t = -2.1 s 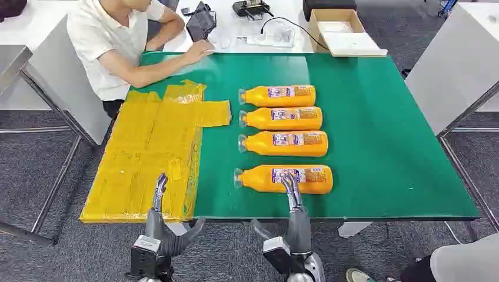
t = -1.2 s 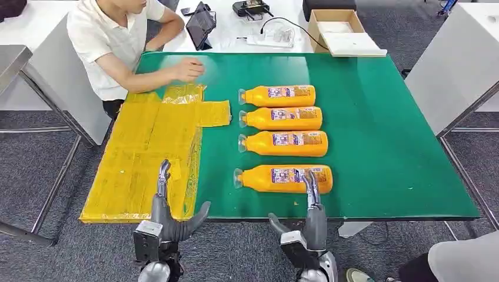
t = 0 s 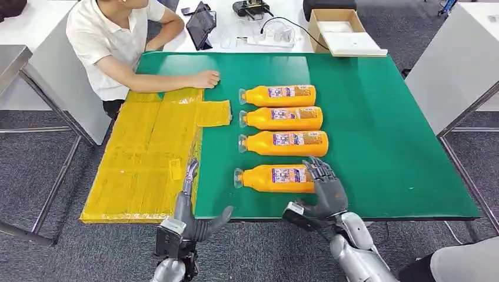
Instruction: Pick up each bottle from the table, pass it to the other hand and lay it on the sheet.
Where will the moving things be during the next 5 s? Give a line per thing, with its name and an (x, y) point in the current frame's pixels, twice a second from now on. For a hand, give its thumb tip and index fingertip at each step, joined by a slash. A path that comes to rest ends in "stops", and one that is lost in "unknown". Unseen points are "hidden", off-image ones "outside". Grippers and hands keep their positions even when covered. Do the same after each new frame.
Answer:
orange detergent bottle: (285, 179) (284, 175) (283, 171) (276, 170) (265, 173) (267, 181) (254, 183) (218, 189) (200, 196) (194, 195) (184, 187)
left robot hand: (231, 207)/(196, 160) (231, 208)/(196, 160) (232, 208)/(197, 160) (227, 210)/(192, 161) (219, 213)/(183, 164) (232, 209)/(200, 162) (232, 210)/(205, 169) (242, 221)/(217, 175) (234, 209)/(204, 167) (228, 207)/(205, 178) (211, 200)/(192, 174)
right robot hand: (295, 203)/(304, 160) (295, 197)/(303, 157) (295, 190)/(303, 154) (291, 189)/(297, 156) (286, 192)/(288, 161) (285, 206)/(288, 172) (271, 208)/(277, 171) (239, 211)/(242, 171) (226, 224)/(219, 181) (221, 230)/(212, 183) (206, 254)/(213, 195)

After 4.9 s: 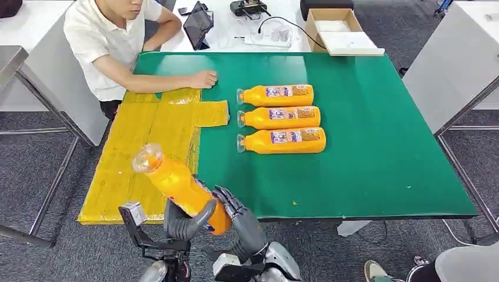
orange detergent bottle: (183, 189) (188, 176) (181, 172) (169, 168) (166, 163) (165, 160) (165, 160) (165, 160) (166, 153) (167, 146) (173, 107)
orange detergent bottle: (284, 143) (284, 143) (284, 143) (284, 143) (284, 143) (285, 144) (287, 145) (288, 147) (290, 156) (291, 165) (292, 170)
small white device: hidden (465, 170) (423, 153) (430, 128) (477, 87) hidden hidden hidden hidden hidden hidden
left robot hand: (214, 202)/(194, 177) (198, 195)/(181, 162) (186, 190)/(175, 157) (176, 184)/(173, 150) (181, 181)/(180, 141) (179, 179)/(172, 140) (173, 178)/(155, 144) (167, 176)/(137, 148) (178, 184)/(147, 149) (189, 192)/(157, 149) (199, 198)/(164, 150)
right robot hand: (205, 250)/(213, 192) (211, 270)/(212, 206) (218, 268)/(214, 205) (221, 259)/(220, 198) (222, 253)/(221, 195) (231, 247)/(233, 191) (245, 239)/(251, 186) (259, 232)/(270, 181) (277, 216)/(286, 169) (294, 200)/(302, 157) (305, 189)/(312, 147)
human hand on the left: (211, 72)/(217, 78) (212, 72)/(217, 78) (212, 72)/(217, 78) (212, 73)/(217, 78) (213, 73)/(218, 79) (222, 89)/(226, 97) (238, 116)/(238, 127) (253, 143)/(251, 157) (226, 139)/(225, 154) (199, 135)/(198, 151) (188, 98)/(188, 112)
human hand on the right: outside (490, 153)/(426, 157) (437, 129)/(388, 134) (438, 102)/(394, 106) (480, 71)/(442, 67) outside outside outside outside outside outside

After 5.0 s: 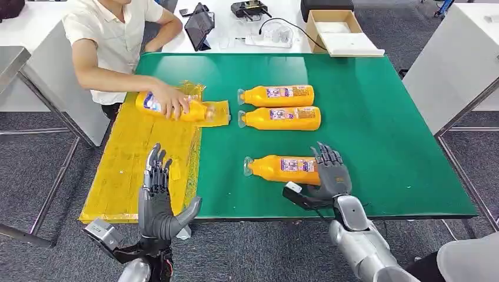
orange detergent bottle: (173, 107) (173, 86) stops
orange detergent bottle: (292, 170) (292, 167) (292, 164) (289, 166) (262, 173) (233, 182) (203, 192) (196, 192) (196, 192) (191, 188) (178, 179)
left robot hand: (199, 198)/(164, 150) (206, 200)/(173, 150) (210, 199)/(181, 149) (210, 199)/(183, 151) (213, 202)/(189, 159) (216, 202)/(193, 159) (219, 202)/(196, 153) (223, 201)/(200, 153) (223, 201)/(201, 154) (218, 197)/(200, 166) (196, 192)/(187, 158)
right robot hand: (305, 189)/(312, 147) (304, 185)/(312, 149) (306, 182)/(312, 153) (304, 186)/(309, 154) (284, 196)/(285, 159) (257, 207)/(257, 167) (225, 217)/(225, 176) (223, 219)/(214, 176) (222, 219)/(214, 176) (218, 229)/(215, 174) (222, 243)/(222, 182)
human hand on the left: (188, 98)/(188, 112) (187, 90)/(191, 99) (191, 110)/(193, 117) (196, 112)/(193, 119) stops

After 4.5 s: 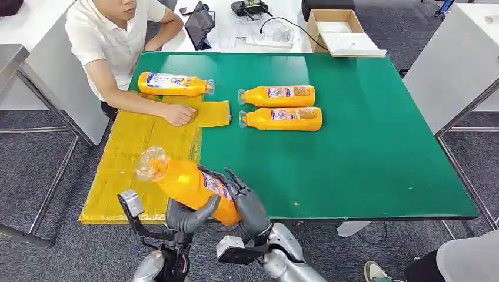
orange detergent bottle: (191, 188) (178, 179) (166, 170) (165, 164) (167, 162) (171, 164) (174, 165) stops
orange detergent bottle: (282, 118) (282, 118) (282, 118) (282, 118) (282, 118) (282, 118) (282, 118) (282, 118) (282, 118) (284, 125) (291, 158)
small white device: hidden hidden (484, 132) (463, 140) (451, 144) (458, 143) (462, 143) hidden hidden hidden hidden
left robot hand: (218, 197)/(200, 166) (196, 192)/(187, 158) (174, 188)/(174, 150) (169, 182)/(172, 145) (171, 178)/(175, 144) (178, 180)/(181, 146) (188, 182)/(188, 144) (202, 183)/(196, 139) (206, 184)/(196, 139) (202, 178)/(186, 136) (166, 173)/(153, 139)
right robot hand: (218, 229)/(215, 174) (222, 243)/(222, 182) (227, 257)/(228, 189) (219, 256)/(228, 188) (215, 253)/(227, 184) (221, 252)/(224, 182) (224, 250)/(223, 181) (222, 249)/(221, 182) (220, 253)/(220, 184) (224, 250)/(228, 184) (247, 228)/(261, 175)
human hand on the left: (196, 110)/(193, 116) (196, 110)/(193, 116) (196, 110)/(193, 116) (196, 109)/(193, 116) (196, 109)/(194, 116) (196, 110)/(194, 116) (197, 111)/(195, 117) (198, 111)/(196, 118) (213, 100)/(217, 108) (254, 107)/(257, 118) (256, 141)/(259, 154)
human hand on the right: outside outside (497, 118)/(452, 123) (475, 117)/(427, 121) (462, 115)/(411, 122) (474, 115)/(418, 126) (485, 111)/(441, 120) (498, 101)/(490, 98) outside outside outside

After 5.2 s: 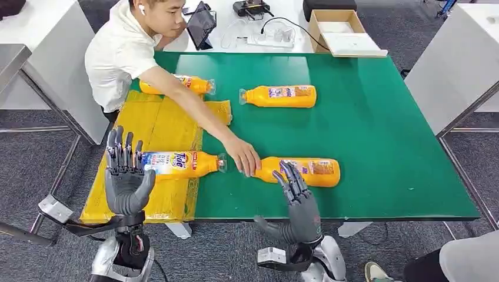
orange detergent bottle: (176, 165) (174, 154) (171, 138) (168, 107) stops
orange detergent bottle: (294, 171) (292, 173) (290, 173) (290, 171) (289, 168) (288, 164) (288, 160) (280, 163) (265, 166) (261, 165) (223, 182)
left robot hand: (152, 171)/(140, 141) (157, 179)/(143, 146) (164, 186)/(148, 149) (175, 187)/(161, 148) (182, 184)/(170, 145) (189, 182)/(179, 143) (195, 180)/(184, 143) (195, 180)/(180, 151) (200, 184)/(175, 162) (214, 192)/(187, 158) (227, 199)/(204, 158)
right robot hand: (256, 219)/(274, 172) (283, 206)/(296, 163) (305, 196)/(314, 155) (307, 192)/(317, 153) (306, 186)/(315, 151) (306, 180)/(313, 150) (306, 176)/(312, 150) (301, 182)/(305, 153) (291, 190)/(294, 156) (288, 190)/(293, 153) (258, 204)/(257, 164)
human hand on the left: (257, 155)/(260, 169) (220, 146)/(221, 161) (191, 131)/(189, 147) (187, 108)/(179, 121) (160, 133)/(154, 146) (144, 149)/(140, 160) (144, 149)/(141, 160) (143, 149)/(141, 160) (142, 149)/(140, 159) (143, 148)/(140, 159) (141, 141)/(138, 151)

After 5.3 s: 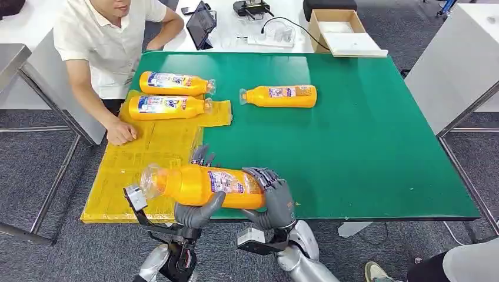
orange detergent bottle: (207, 187) (196, 187) (191, 182) (185, 181) (172, 184) (161, 181) (162, 177) (162, 173) (164, 171) (166, 170) (168, 170)
left robot hand: (223, 193)/(206, 146) (214, 189)/(207, 157) (208, 182)/(197, 156) (200, 177)/(187, 158) (191, 180)/(170, 160) (186, 182)/(159, 159) (182, 185)/(167, 157) (178, 187)/(175, 154) (187, 187)/(183, 151) (204, 187)/(192, 146) (214, 187)/(196, 143)
right robot hand: (242, 210)/(243, 168) (231, 214)/(232, 171) (208, 244)/(210, 189) (204, 266)/(204, 201) (219, 271)/(216, 201) (221, 269)/(218, 199) (218, 266)/(214, 196) (215, 264)/(211, 192) (214, 262)/(210, 190) (214, 259)/(211, 187) (214, 257)/(211, 186)
human hand on the right: outside outside outside outside outside outside outside (487, 115)/(431, 131) (490, 110)/(443, 122) (495, 101)/(463, 108) (498, 95)/(479, 101)

